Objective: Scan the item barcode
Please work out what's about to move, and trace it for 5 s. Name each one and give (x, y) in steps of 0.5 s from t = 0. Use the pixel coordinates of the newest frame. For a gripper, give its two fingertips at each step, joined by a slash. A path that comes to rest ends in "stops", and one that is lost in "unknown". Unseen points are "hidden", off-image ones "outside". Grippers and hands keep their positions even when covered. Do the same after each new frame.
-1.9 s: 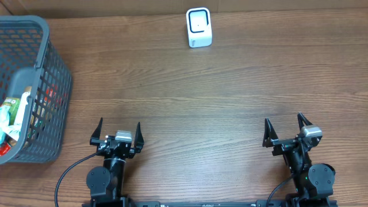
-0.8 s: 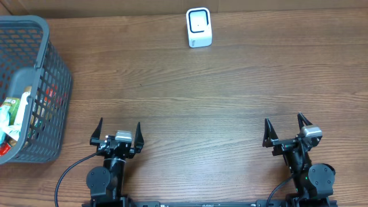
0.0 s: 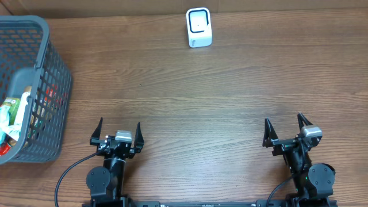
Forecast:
robot's left gripper: (103, 120)/(135, 124) (103, 120)/(135, 124) (96, 118)/(130, 120) (74, 89)/(117, 94) (71, 52)/(115, 60) (68, 47)/(107, 44) outside outside (5, 118)/(28, 98) (14, 112)/(39, 97) (31, 112)/(32, 111)
robot's right gripper: (267, 119)/(298, 115) (270, 118)/(302, 115) (274, 116)/(306, 114) (289, 85)/(330, 81) (275, 68)/(313, 61) (265, 67)/(299, 61) (263, 64)/(297, 59) (263, 64)/(296, 59) (263, 64)/(296, 59) (259, 66)/(290, 63) (258, 67)/(289, 64)

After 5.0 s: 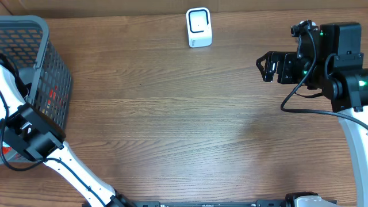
white tube with gold cap: (20, 113) (20, 111) (77, 110) (135, 109) (192, 108) (196, 111) stops
robot's left gripper: (31, 112)/(32, 111) (21, 96)/(22, 96) (8, 49)/(9, 48) (147, 65)/(148, 64) (187, 99)/(203, 96) (135, 49)/(163, 36) outside/(22, 36) outside/(4, 94) (1, 118)/(21, 100) outside/(27, 117) outside/(27, 122)

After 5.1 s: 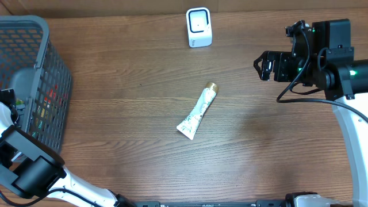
teal packet: hidden hidden hidden (120, 68) (156, 90) (179, 110) stops
orange spaghetti pack: (28, 121) (28, 121) (28, 121) (28, 121) (28, 121) (28, 121) (28, 121) (28, 121) (28, 121) (27, 120) (25, 113)
robot's left gripper: (2, 129)/(26, 123) (16, 125)/(16, 125) outside (68, 58)/(68, 58) (167, 87)/(167, 87) (147, 71)/(176, 71) outside/(25, 59) outside/(11, 107) (13, 136)/(40, 121) (16, 131)/(45, 125) (36, 116)/(39, 116)

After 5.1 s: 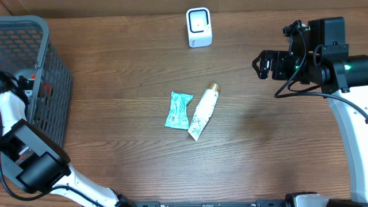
orange spaghetti pack: (24, 112) (5, 98) (50, 97) (111, 101) (172, 104) (159, 103) stops
robot's left gripper: (38, 114)/(39, 114) outside outside (119, 55)/(120, 55) (174, 94)/(178, 94) (164, 77)/(191, 80) (24, 40)/(68, 31) outside/(1, 69) (1, 105)/(33, 95) (11, 110)/(41, 107) outside/(28, 109)

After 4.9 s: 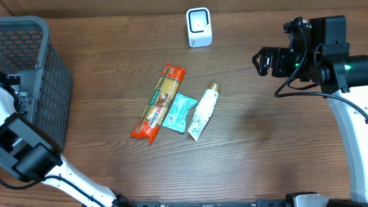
white tube with gold cap: (204, 112) (204, 112) (204, 112) (204, 112) (204, 112) (204, 112) (205, 112) (235, 129) (242, 133) stops
teal packet: (179, 113) (179, 113) (179, 113) (179, 113) (179, 113) (179, 113) (183, 115) (207, 122) (212, 124) stops
orange spaghetti pack: (159, 103) (159, 103) (159, 103) (159, 103) (159, 103) (159, 103) (167, 104) (187, 108) (191, 109) stops
green pouch: hidden hidden (10, 119) hidden (60, 48) (122, 88) (150, 95) (162, 97) stops
robot's left gripper: outside/(29, 108) outside/(18, 121) (9, 119)/(9, 119) outside (97, 50)/(97, 50) (132, 93)/(133, 93) (148, 94)/(154, 95) (161, 100)/(186, 101) (137, 44)/(167, 41) (122, 35)/(155, 32) (122, 35)/(155, 32)
robot's right gripper: (254, 64)/(284, 62) (254, 63)/(284, 62) (254, 63)/(284, 62) (254, 64)/(284, 63) (254, 65)/(284, 64) (254, 63)/(284, 62) (254, 62)/(284, 62) (254, 63)/(284, 62) (252, 95)/(280, 102) (244, 121)/(266, 130) (246, 128)/(257, 132)

